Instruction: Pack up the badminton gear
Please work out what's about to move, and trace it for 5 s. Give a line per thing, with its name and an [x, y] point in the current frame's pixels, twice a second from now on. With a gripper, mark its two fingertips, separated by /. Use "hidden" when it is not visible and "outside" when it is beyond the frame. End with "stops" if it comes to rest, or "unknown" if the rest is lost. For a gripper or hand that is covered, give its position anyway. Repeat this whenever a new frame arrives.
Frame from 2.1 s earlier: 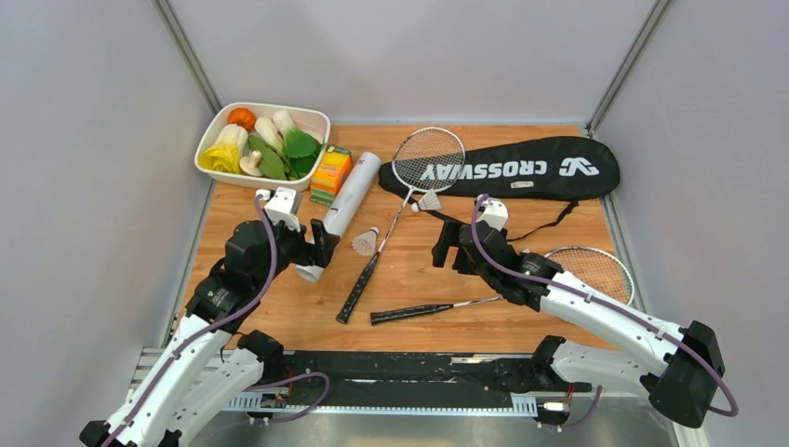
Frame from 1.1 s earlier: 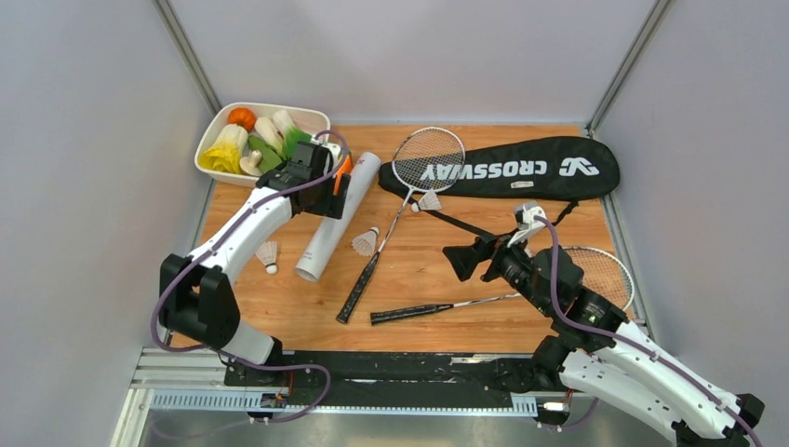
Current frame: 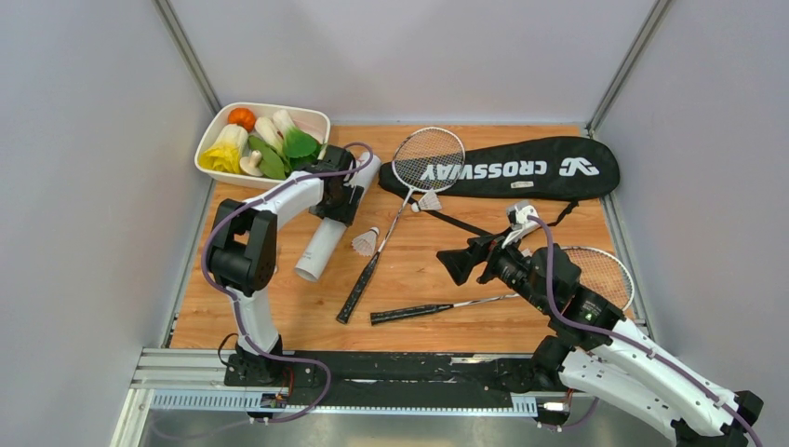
white shuttlecock tube: [338, 216] [337, 216] [341, 201] [366, 218] [382, 227] [388, 232] [395, 234] [400, 235] [401, 237] stops
clear plastic tube lid: [370, 157] [369, 158] [380, 139] [417, 148] [439, 149] [429, 144] [425, 141] [422, 139] [417, 141] stops
robot's left gripper: [326, 218]/[348, 225] [325, 217]/[347, 223] [330, 201]/[352, 205] [360, 225]/[375, 228] [370, 232]/[380, 238] [380, 241]/[389, 248] [389, 242]/[396, 247] [397, 246]/[405, 249] [394, 247]/[407, 248] [397, 246]/[409, 246] [404, 250]/[410, 250]
robot's right gripper: [439, 253]/[467, 241] [435, 252]/[464, 243] [424, 240]/[454, 239] [394, 207]/[418, 214] [387, 198]/[400, 202] [390, 205]/[402, 206] stops

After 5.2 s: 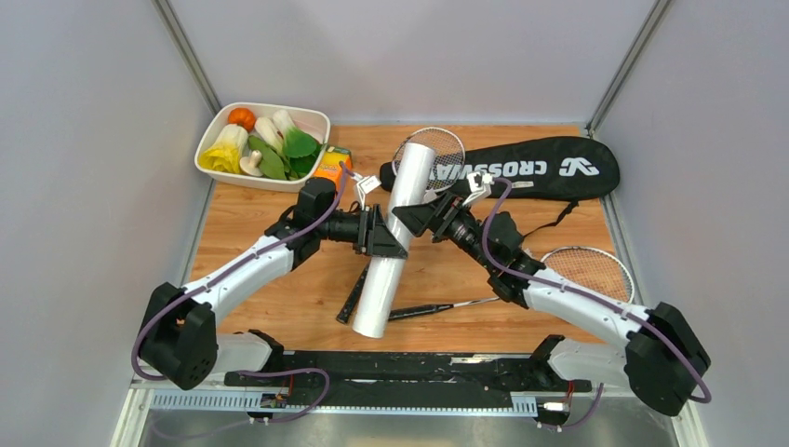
white shuttlecock tube: [394, 241] [379, 239] [364, 236] [361, 234] [361, 231] [360, 231] [346, 225] [330, 217] [322, 219] [324, 227] [325, 228]
clear plastic tube lid: [420, 147] [419, 160] [418, 173] [417, 174] [417, 172] [424, 171] [442, 178] hidden hidden [439, 263] [439, 263]
robot's left gripper: [400, 254]/[408, 255] [370, 246]/[383, 259] [352, 236]/[365, 259] [351, 235]/[364, 259] [350, 231]/[364, 254] [349, 231]/[362, 255] [336, 228]/[352, 250] [307, 216]/[331, 233] [308, 223]/[332, 239] [313, 231]/[335, 247] [315, 232]/[337, 249]
robot's right gripper: [395, 207]/[412, 209] [446, 173]/[473, 162] [424, 184]/[438, 170] [417, 191]/[421, 185] [423, 184]/[423, 184] [429, 178]/[429, 178] [445, 171]/[445, 171] [450, 236]/[450, 236] [440, 251]/[448, 251] [489, 219]/[506, 225] [522, 235]/[543, 247]

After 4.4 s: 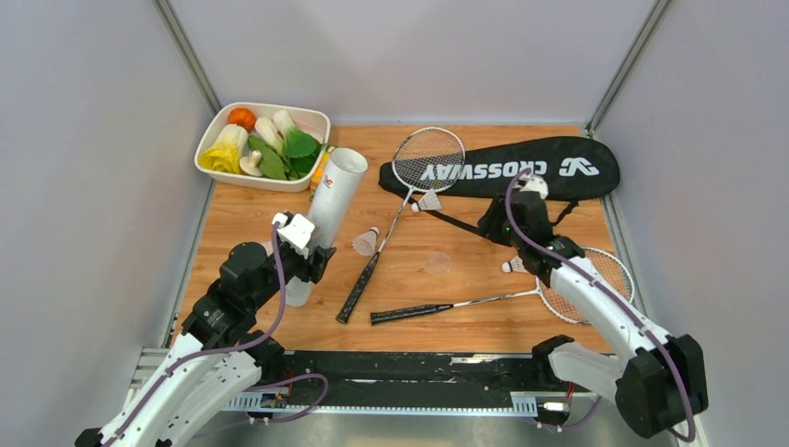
white shuttlecock tube: [324, 227] [325, 228] [325, 228] [329, 231] [343, 240] [352, 246] stops
white shuttlecock: [519, 263] [514, 265] [510, 267] [509, 239] [463, 171] [435, 169] [416, 187] [407, 190] [402, 196] [398, 200] [395, 199]
robot's left gripper: [312, 230]/[335, 247] [315, 232]/[337, 249] [315, 232]/[337, 249] [318, 234]/[339, 251] [334, 243]/[352, 262] [347, 252]/[361, 274] [353, 252]/[365, 275] [354, 254]/[365, 278] [352, 251]/[365, 275] [350, 251]/[363, 275] [345, 248]/[359, 270]
robot's right gripper: [480, 222]/[497, 227] [523, 232]/[544, 244] [511, 256]/[517, 259] [511, 234]/[511, 234] [473, 150]/[473, 150] [422, 178]/[422, 177] [418, 190]/[418, 190] [404, 203]/[408, 191] [415, 190]/[421, 178] [404, 193]/[415, 181] [408, 183]/[427, 170]

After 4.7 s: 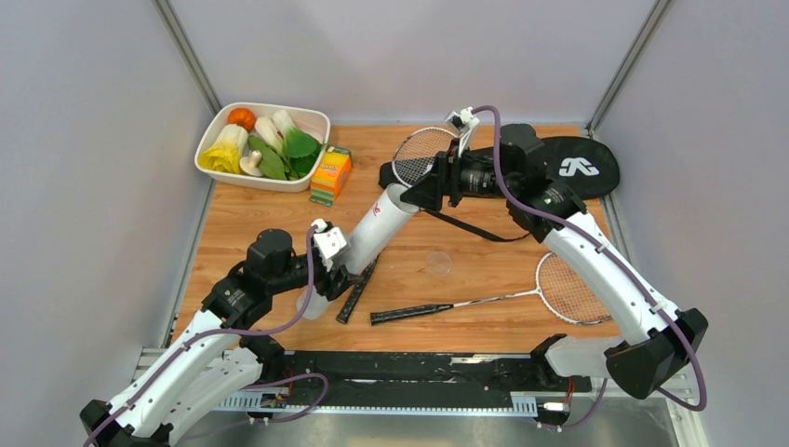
white shuttlecock: hidden hidden hidden [427, 202] [431, 197] [442, 169] [440, 160] [424, 178] [414, 193] hidden hidden
robot's right gripper: [402, 196]/[414, 184] [435, 162]/[455, 152] [441, 184]/[451, 184] [434, 188]/[443, 189] [435, 195]/[435, 195] [445, 163]/[445, 163] [460, 145]/[460, 145] [437, 178]/[437, 178] [418, 201]/[418, 201] [402, 214]/[402, 214] [406, 203]/[414, 187]

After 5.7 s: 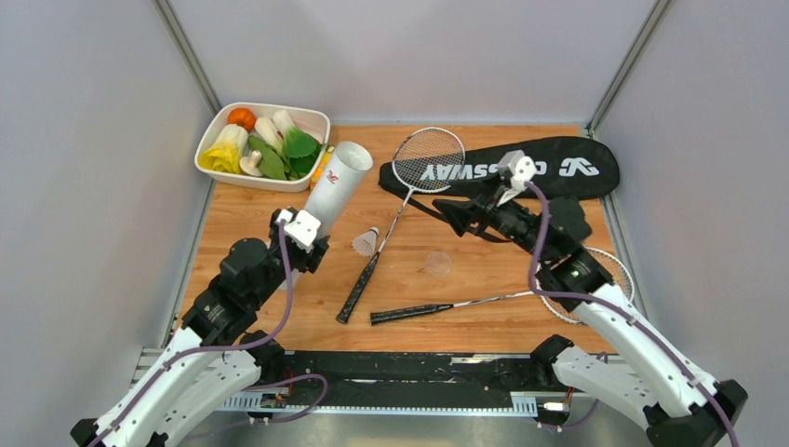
white shuttlecock tube: [322, 215] [281, 206] [272, 206] [272, 206] [280, 209] [306, 218] [332, 228] [350, 236] [355, 241] stops
white shuttlecock: [349, 163] [288, 156] [271, 154] [271, 154] [283, 157] [323, 170] [363, 183] [386, 190] hidden hidden hidden
white shuttlecock: [366, 242] [366, 242] [366, 242] [364, 240] [369, 228] [393, 212] [418, 195] [428, 189] [417, 197] [408, 201] hidden
robot's left gripper: [305, 217]/[329, 235] [272, 211]/[302, 221] [262, 210]/[293, 218] [262, 210]/[293, 218] [265, 211]/[295, 219] [297, 213]/[323, 229] [324, 230]/[344, 250] [335, 236]/[351, 259] [341, 239]/[355, 263] stops
robot's right gripper: [434, 199]/[450, 182] [403, 215]/[420, 210] [363, 234]/[381, 227] [368, 239]/[374, 236] [374, 208]/[374, 208] [435, 160]/[436, 160] [452, 160]/[452, 160] [444, 182]/[444, 182] [426, 191]/[427, 190] [404, 201]/[410, 196] [388, 210]/[396, 205]

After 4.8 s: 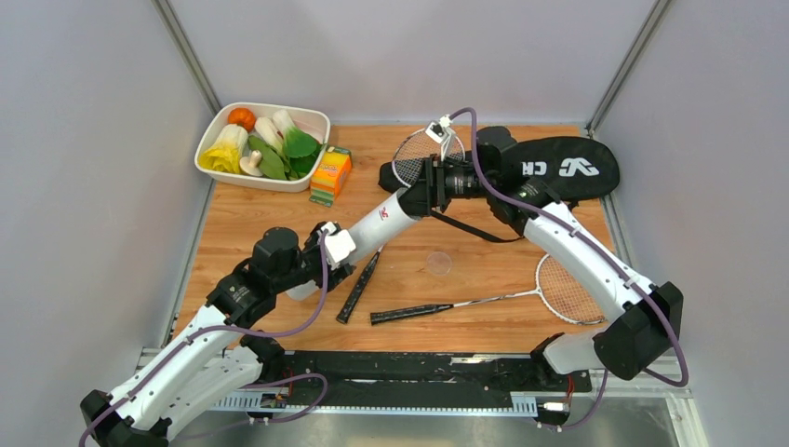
white shuttlecock tube: [356, 242] [355, 239] [357, 234] [362, 227] [368, 227] [379, 233] [409, 204] [425, 209] [423, 217] [419, 221] [418, 223]
white shuttlecock: hidden [402, 194] [395, 182] [384, 163] [376, 157] [388, 167] [428, 139] [433, 159] [426, 175] [421, 179] [420, 183]
robot's left gripper: [342, 242]/[355, 266] [340, 239]/[355, 263] [344, 234]/[361, 256] [362, 232]/[377, 253] [369, 230]/[383, 252] [369, 228]/[386, 253] [361, 234]/[382, 256] [356, 238]/[380, 254] [323, 225]/[355, 232] [325, 231]/[358, 236] [327, 231]/[359, 236]
robot's right gripper: [391, 208]/[398, 203] [387, 203]/[403, 194] [438, 198]/[458, 174] [401, 226]/[413, 198] [353, 228]/[366, 204] [347, 221]/[355, 206] [387, 176]/[400, 165] [409, 191]/[425, 174] [399, 203]/[414, 186] [395, 206]/[409, 189] [391, 227]/[411, 197]

